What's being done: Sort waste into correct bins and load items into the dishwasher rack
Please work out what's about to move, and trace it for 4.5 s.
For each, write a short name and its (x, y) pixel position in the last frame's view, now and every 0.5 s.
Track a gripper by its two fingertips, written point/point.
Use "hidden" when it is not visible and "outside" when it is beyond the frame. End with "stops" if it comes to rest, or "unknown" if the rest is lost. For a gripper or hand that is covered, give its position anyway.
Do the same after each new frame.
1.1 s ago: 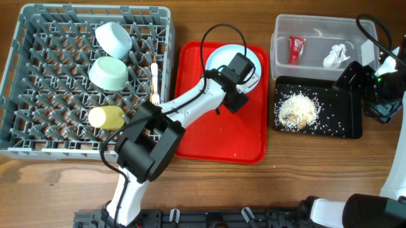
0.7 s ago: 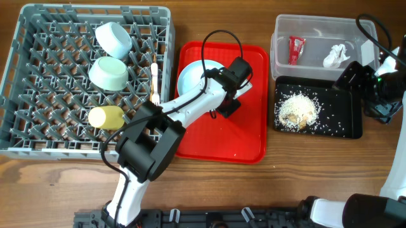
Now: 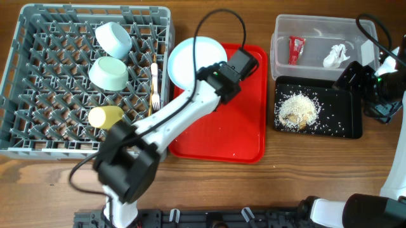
light blue plate: (197, 64) (179, 53) (163, 49) (162, 53) stops
robot's left gripper: (219, 79)/(219, 79) (196, 48)/(196, 48) (170, 39)/(170, 39) (123, 51)/(149, 42) (111, 105)/(144, 94) (112, 130)/(148, 127) (112, 132)/(148, 129) (113, 132)/(148, 129) (113, 132)/(148, 129) (105, 134)/(141, 128)
robot's right gripper: (334, 85)/(364, 108) (334, 85)/(364, 108) (334, 85)/(364, 108) (323, 79)/(353, 100) (273, 77)/(306, 83) (290, 110)/(327, 110) (294, 89)/(333, 88) (291, 113)/(328, 108) (280, 119)/(314, 113) (280, 119)/(314, 113)

